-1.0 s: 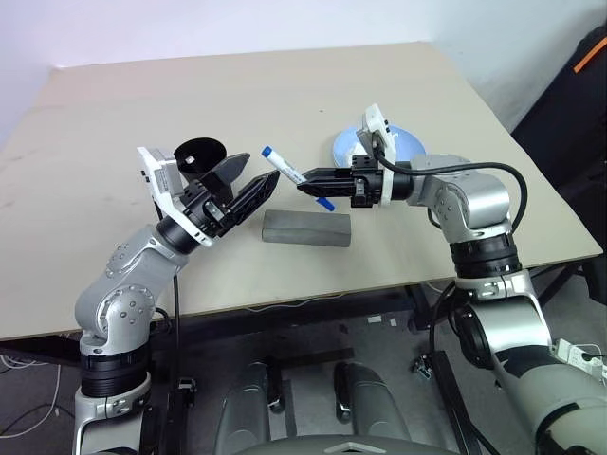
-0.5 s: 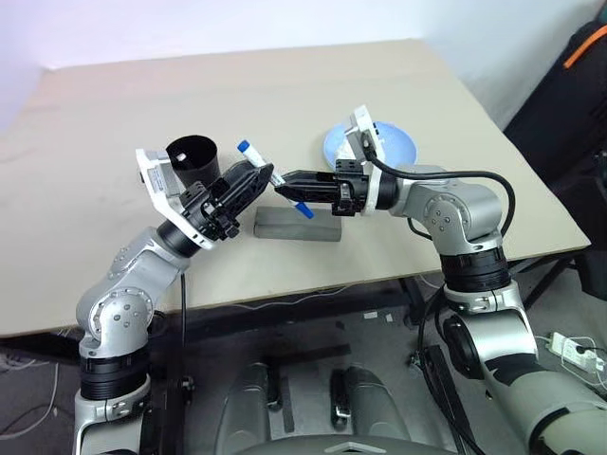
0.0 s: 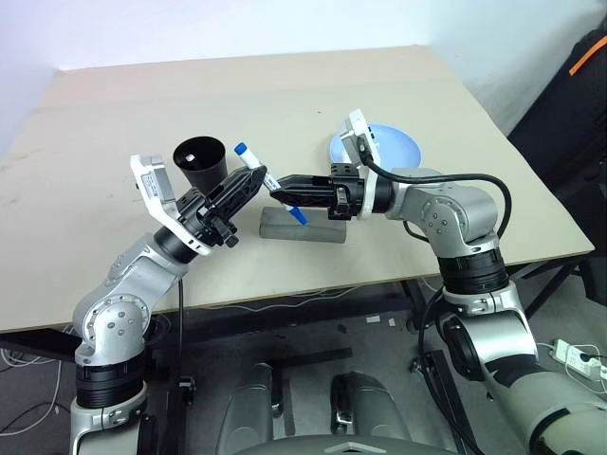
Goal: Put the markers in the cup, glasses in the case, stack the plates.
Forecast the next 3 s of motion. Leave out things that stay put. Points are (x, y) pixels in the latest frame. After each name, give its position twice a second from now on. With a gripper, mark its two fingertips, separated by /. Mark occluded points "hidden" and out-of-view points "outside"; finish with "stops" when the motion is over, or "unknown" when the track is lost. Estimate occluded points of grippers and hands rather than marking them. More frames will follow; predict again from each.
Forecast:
white marker with blue cap: (271, 184) (251, 173) (193, 131) (156, 94) (177, 118) (191, 154) (202, 183)
left gripper: (261, 165)/(267, 168) (244, 156)/(249, 159) (189, 115)/(195, 118) (152, 75)/(158, 78) (168, 93)/(178, 97) (161, 97)/(190, 108) (156, 99)/(197, 116)
right gripper: (274, 183)/(269, 193) (295, 185)/(292, 218) (335, 200)/(326, 229) (336, 206)/(325, 234) stops

